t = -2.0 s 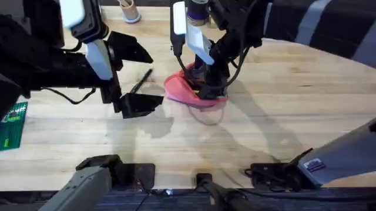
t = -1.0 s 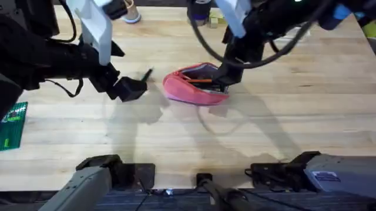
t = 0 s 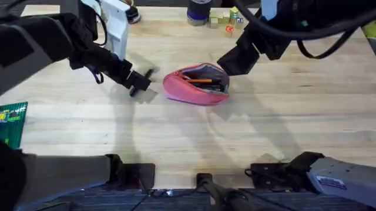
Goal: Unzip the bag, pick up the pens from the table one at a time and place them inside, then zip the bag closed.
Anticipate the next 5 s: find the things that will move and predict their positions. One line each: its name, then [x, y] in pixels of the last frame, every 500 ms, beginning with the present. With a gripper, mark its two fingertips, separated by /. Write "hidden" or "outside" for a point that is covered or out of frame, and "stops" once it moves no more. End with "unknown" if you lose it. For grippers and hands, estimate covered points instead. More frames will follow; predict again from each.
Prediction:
black pen: [141, 82] [141, 82] [141, 82] [142, 82] [142, 83] [138, 63] [156, 43] [191, 44] [211, 53] [220, 66] [206, 79]
robot's left gripper: [127, 70]/[147, 82] [132, 75]/[150, 88] [132, 75]/[150, 88] [140, 80]/[144, 83] [143, 81]/[143, 81] [140, 66]/[140, 66] [155, 37]/[155, 37] [192, 45]/[192, 45] [210, 54]/[210, 54] [216, 65]/[216, 65] [208, 78]/[208, 78]
robot's right gripper: [221, 58]/[244, 29] [221, 58]/[244, 28] [221, 58]/[244, 29] [221, 58]/[244, 29] [221, 58]/[244, 29] [234, 49]/[263, 14] [243, 51]/[275, 18] [250, 51]/[285, 15] stops

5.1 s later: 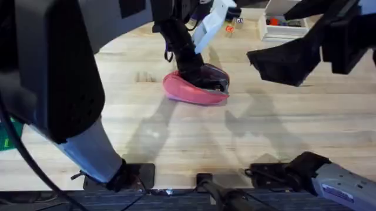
robot's left gripper: [202, 81]/[202, 81] [191, 75]/[195, 88] [189, 69]/[196, 89] [184, 50]/[190, 76] [143, 45]/[150, 76] [145, 66]/[151, 93] [143, 60]/[149, 86] [142, 64]/[148, 88] stops
robot's right gripper: [250, 49]/[285, 14] [250, 49]/[285, 14] [250, 49]/[285, 14] [250, 50]/[285, 14] [251, 50]/[285, 14] [248, 50]/[282, 15] [236, 47]/[267, 15] [233, 38]/[266, 5] [226, 43]/[255, 11] [204, 49]/[231, 31] [192, 45]/[220, 38]

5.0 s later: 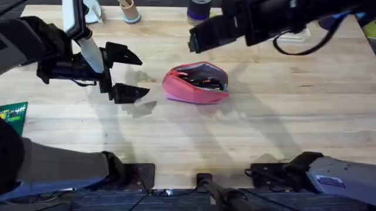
robot's right gripper: [192, 45]/[220, 38] [185, 40]/[214, 53] [177, 57]/[206, 66] [166, 67]/[193, 73] [163, 66]/[190, 73] [159, 69]/[186, 76] [165, 71]/[179, 74] [172, 73]/[172, 73] [173, 66]/[173, 66] stops

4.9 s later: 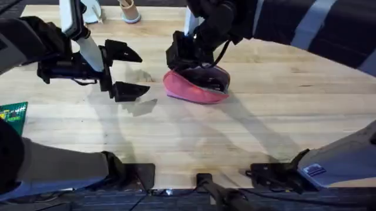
robot's left gripper: [142, 61]/[149, 85] [158, 55]/[162, 82] [171, 63]/[174, 86] [175, 64]/[177, 83] [177, 73]/[177, 73] [181, 74]/[181, 74] [183, 72]/[183, 72] [178, 75]/[178, 75] stops
robot's right gripper: [174, 66]/[174, 66] [174, 66]/[174, 66] [174, 66]/[174, 66] [174, 66]/[174, 66] [176, 66]/[176, 66] [195, 68]/[195, 68] [208, 67]/[208, 67] [230, 62]/[230, 62] [210, 52]/[239, 46] [188, 53]/[216, 45] [183, 43]/[213, 42]

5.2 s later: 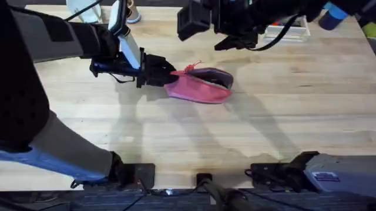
robot's right gripper: [184, 36]/[215, 44] [187, 39]/[217, 49] [179, 61]/[207, 64] [175, 58]/[203, 61] [173, 63]/[199, 65] [178, 63]/[194, 64] [186, 64]/[186, 64] [190, 64]/[190, 64] [201, 65]/[201, 65] [230, 56]/[230, 56] [212, 45]/[233, 50]

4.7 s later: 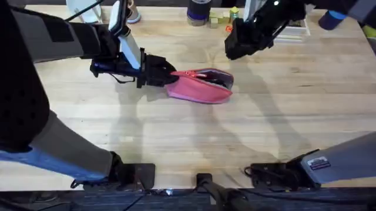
robot's right gripper: [230, 55]/[230, 55] [201, 44]/[225, 53] [193, 50]/[219, 60] [183, 64]/[211, 70] [182, 70]/[207, 77] [179, 69]/[204, 77] [179, 71]/[200, 78] [181, 71]/[198, 77] [169, 54]/[188, 63] [158, 57]/[182, 67] [170, 57]/[198, 62]

